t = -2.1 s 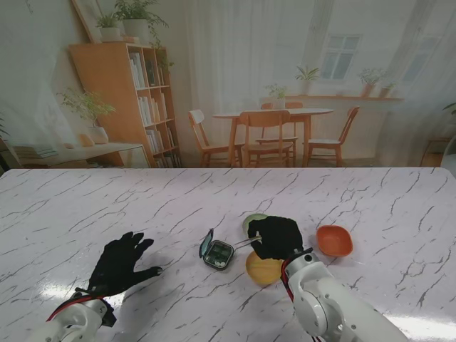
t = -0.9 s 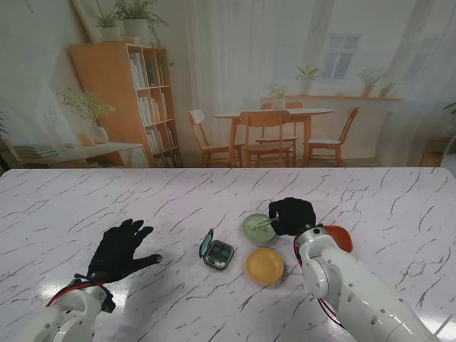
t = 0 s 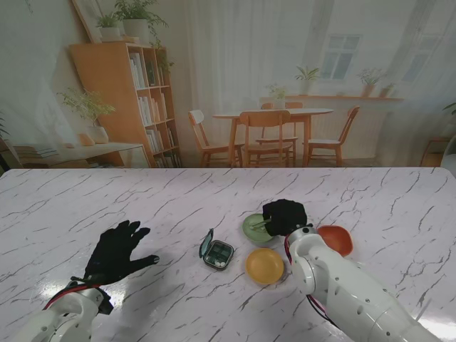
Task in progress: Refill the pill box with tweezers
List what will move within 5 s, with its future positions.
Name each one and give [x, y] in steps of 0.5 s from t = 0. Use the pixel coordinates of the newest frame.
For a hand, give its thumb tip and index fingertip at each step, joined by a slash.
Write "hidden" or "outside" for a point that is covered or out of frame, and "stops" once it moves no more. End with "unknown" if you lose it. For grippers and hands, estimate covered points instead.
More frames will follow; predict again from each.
metal tweezers: [268, 221] [268, 221] [267, 222] [267, 222] [266, 223] [259, 229] [246, 238] [246, 243] [247, 242] [261, 231] [279, 225]
small pale green pill: [252, 227] [252, 227] [252, 227] [252, 228] [251, 229] [241, 236] [227, 244] [227, 249] stops
right black-gloved robot hand: [266, 225]/[266, 217] [266, 225]/[265, 217] [265, 226]/[264, 218] [266, 227]/[264, 219] [264, 227]/[263, 219] [256, 233]/[254, 225] [242, 243]/[242, 235] [243, 247]/[242, 239] [243, 247]/[242, 239] [259, 235]/[258, 227] [276, 229]/[276, 222]

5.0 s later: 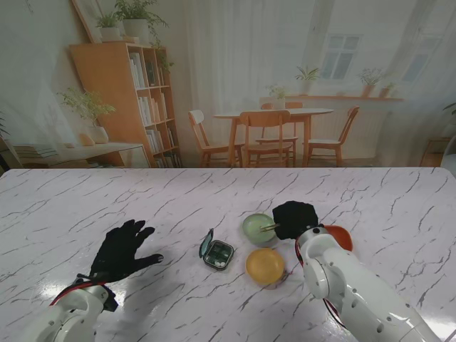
metal tweezers: [279, 225] [279, 223] [278, 222] [276, 224] [277, 224] [277, 225] [275, 225] [274, 225] [272, 224] [269, 224] [254, 235]
small pale green pill: [264, 229] [264, 229] [264, 229] [264, 229] [264, 229] [263, 230] [261, 230] [259, 230] [257, 230] [251, 230] [236, 240]
right black-gloved robot hand: [276, 229]/[276, 222] [278, 227]/[278, 219] [277, 227]/[277, 219] [274, 228]/[274, 220] [275, 228]/[274, 220] [275, 229]/[274, 221] [274, 229]/[273, 221] [272, 229]/[272, 221] [270, 228]/[269, 220] [267, 229]/[265, 221] [252, 239]/[251, 231]

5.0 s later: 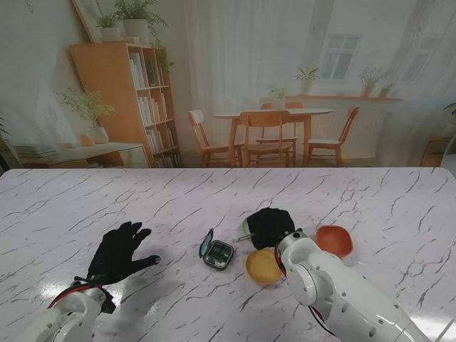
metal tweezers: [254, 235] [246, 242] [254, 234] [302, 235] [332, 241] [346, 244] [343, 245] [343, 246] [343, 247] [343, 247] hidden
small pale green pill: [236, 240] [226, 250] stops
left black-gloved robot hand: [160, 259]/[150, 231] [159, 260]/[150, 232] [159, 261]/[150, 232] [166, 259]/[157, 229] [168, 257]/[160, 228] [168, 259]/[160, 229] [168, 259]/[160, 229] [170, 263]/[163, 226] [183, 266]/[179, 220] [197, 269]/[195, 223] [206, 273]/[208, 228]
right black-gloved robot hand: [252, 239]/[251, 231] [243, 247]/[242, 238] [250, 239]/[249, 230] [299, 239]/[300, 231] [331, 246]/[333, 237] [344, 249]/[346, 240] [341, 246]/[343, 238] [336, 238]/[341, 219] [323, 234]/[329, 207] [307, 233]/[312, 204] [300, 231]/[303, 201]

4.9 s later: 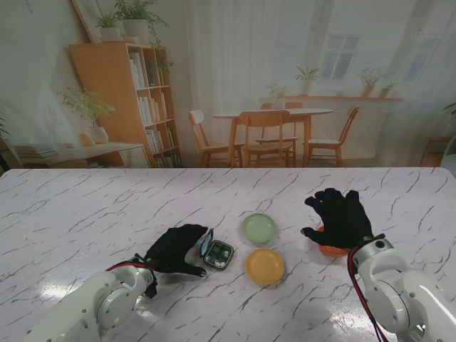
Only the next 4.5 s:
left black-gloved robot hand: [205, 273]/[207, 228] [209, 271]/[210, 228] [211, 270]/[212, 229] [211, 270]/[212, 230] [211, 271]/[211, 230] [212, 271]/[211, 230] [204, 267]/[203, 225] [190, 257]/[188, 214] [169, 248]/[159, 201] [169, 252]/[158, 205]
right black-gloved robot hand: [302, 231]/[306, 201] [289, 229]/[292, 200] [265, 223]/[268, 202] [234, 218]/[234, 209] [217, 233]/[214, 224] [211, 248]/[206, 237] [216, 244]/[214, 234] [227, 234]/[228, 218] [275, 238]/[280, 204] [296, 248]/[305, 211]

